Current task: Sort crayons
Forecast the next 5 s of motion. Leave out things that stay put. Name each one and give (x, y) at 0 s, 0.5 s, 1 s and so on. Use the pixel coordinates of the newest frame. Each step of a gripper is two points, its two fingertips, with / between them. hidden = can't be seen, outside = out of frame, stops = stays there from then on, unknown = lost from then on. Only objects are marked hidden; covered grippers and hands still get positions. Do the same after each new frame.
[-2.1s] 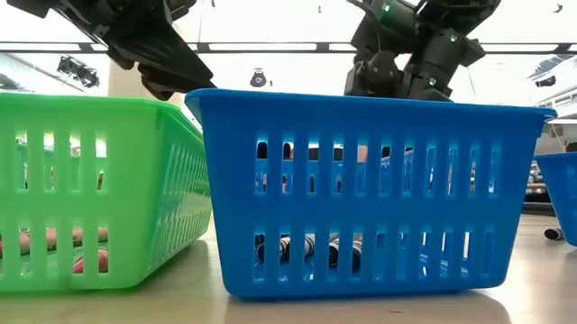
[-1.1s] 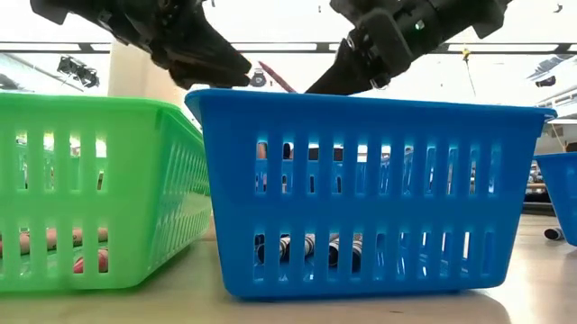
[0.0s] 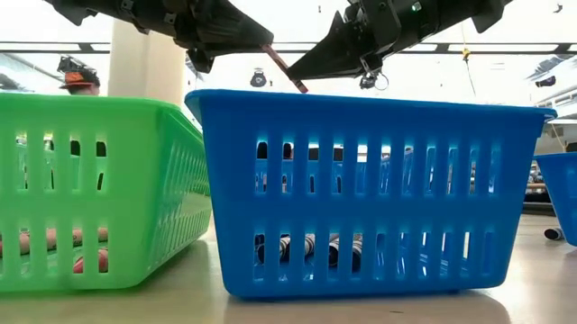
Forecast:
pink crayon: (284, 67) (206, 90) (128, 112) (76, 148) (43, 158) (37, 183) (39, 211) (40, 239) (41, 245) stops
robot's left gripper: (269, 42)/(270, 40) (258, 63)/(258, 60) (161, 70)/(159, 64) (102, 114)/(98, 106) (99, 127)/(77, 81) (138, 89)/(104, 32) (163, 88)/(135, 38) (164, 88)/(131, 39) (159, 92)/(126, 43) (154, 94)/(121, 45) (228, 96)/(214, 74)
robot's right gripper: (291, 73)/(291, 74) (293, 72)/(293, 78) (303, 96)/(304, 99) (307, 105)/(307, 107) (342, 167)/(342, 164) (367, 204)/(366, 200) (378, 214)/(375, 209) (374, 204)/(371, 200) (388, 217)/(384, 214) (400, 222)/(399, 222) (379, 181)/(378, 182)

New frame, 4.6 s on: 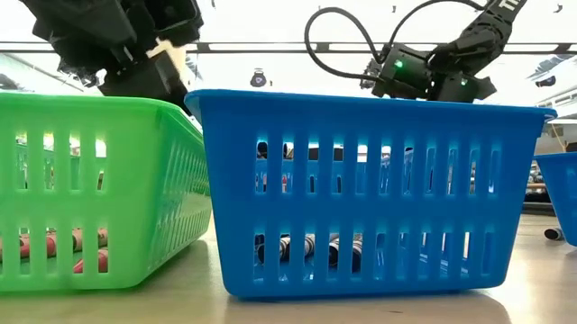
pink crayon: hidden hidden (317, 86) (314, 68) (310, 59) (307, 57) (307, 55) (307, 53) (303, 56) (283, 68) (225, 57)
robot's left gripper: (156, 92)/(122, 42) (239, 97)/(229, 80) (265, 80)/(264, 68) (281, 47)/(283, 31) (284, 45)/(284, 39) (285, 37)/(285, 37) (284, 40)/(284, 32) (292, 37)/(294, 23) (294, 28)/(294, 28) (281, 30)/(280, 26) (237, 42)/(235, 37)
robot's right gripper: (400, 219)/(400, 219) (365, 163)/(364, 164) (325, 84)/(323, 87) (314, 64)/(313, 67) (309, 57)/(308, 60) (309, 57)/(308, 60) (307, 50)/(306, 53) (305, 47)/(304, 50) (305, 48)/(304, 51) (322, 62)/(315, 79) (333, 90)/(327, 104)

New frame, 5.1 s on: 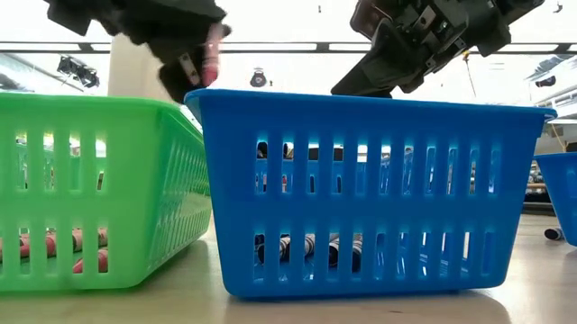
pink crayon: (212, 54) (129, 110) (47, 167) (54, 239) stops
robot's left gripper: (224, 28)/(223, 23) (123, 59)/(120, 52) (99, 122)/(87, 99) (133, 81)/(108, 41) (202, 95)/(192, 81) (213, 100)/(206, 90) (213, 100)/(206, 90) (213, 100)/(206, 91) (213, 100)/(205, 91) (214, 101)/(205, 92) (233, 95)/(227, 83)
robot's right gripper: (333, 91)/(327, 105) (333, 92)/(327, 106) (332, 91)/(327, 105) (329, 99)/(325, 110) (342, 145)/(340, 146) (372, 193)/(370, 190) (364, 194)/(364, 191) (376, 219)/(374, 217) (380, 222)/(379, 221) (374, 200)/(373, 200) (329, 111)/(328, 112)

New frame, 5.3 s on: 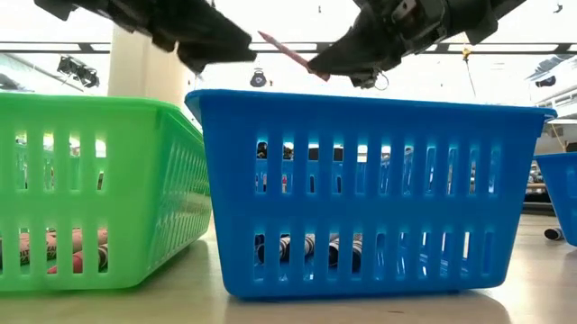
light pink crayon: (294, 56) (289, 36) (287, 34) (282, 50) (140, 110) (45, 146) hidden (43, 237) stops
robot's left gripper: (252, 57)/(247, 42) (269, 25)/(269, 9) (269, 18)/(269, 15) (262, 27)/(261, 25) (155, 34)/(153, 30) (53, 105)/(48, 98) (81, 75)/(25, 5) (227, 67)/(204, 36) (267, 122)/(260, 114) (266, 179)/(257, 177) (271, 204)/(261, 206)
robot's right gripper: (311, 67)/(310, 69) (304, 45)/(303, 47) (301, 41)/(300, 44) (314, 42)/(309, 54) (324, 67)/(318, 80) (324, 67)/(318, 80) (323, 70)/(317, 81) (320, 71)/(316, 82) (331, 104)/(327, 109) stops

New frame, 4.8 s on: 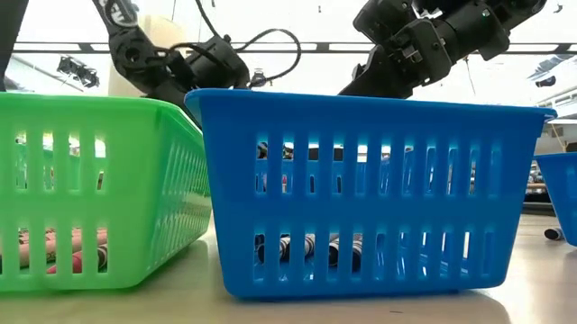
magenta crayon: hidden hidden hidden hidden (263, 93) (276, 85) (292, 67) (304, 51) (306, 43) stops
robot's left gripper: (267, 197)/(257, 197) (263, 214)/(254, 216) (253, 218)/(252, 218) (253, 168)/(252, 168) (221, 95)/(220, 95) (249, 97)/(247, 96) (279, 75)/(278, 75) (287, 53)/(286, 52) stops
robot's right gripper: (329, 107)/(325, 110) (328, 105)/(324, 108) (329, 107)/(324, 110) (335, 128)/(335, 126) (339, 132)/(341, 129) (323, 78)/(322, 81) (316, 35)/(315, 43) (317, 43)/(316, 49) (316, 42)/(316, 44) stops

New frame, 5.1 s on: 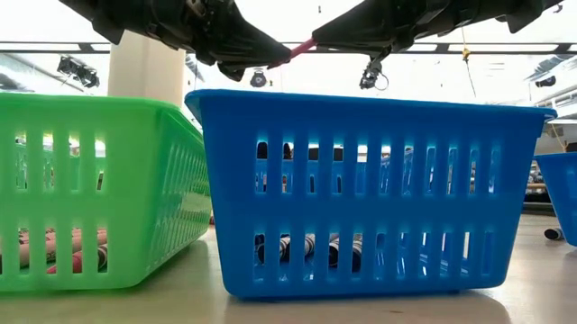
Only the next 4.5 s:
magenta crayon: (305, 46) (312, 51) (427, 59) hidden hidden hidden hidden hidden hidden hidden
robot's left gripper: (286, 54)/(286, 53) (280, 74)/(275, 64) (270, 94)/(263, 85) (272, 94)/(265, 85) (272, 94)/(265, 85) (272, 94)/(265, 85) (271, 95)/(264, 86) (269, 98)/(261, 90) (268, 100)/(260, 92) (266, 103)/(258, 95)
robot's right gripper: (315, 38)/(315, 40) (324, 41)/(324, 44) (427, 40)/(422, 47) outside outside outside (554, 202)/(534, 206) (551, 226)/(528, 226) outside/(553, 191) outside

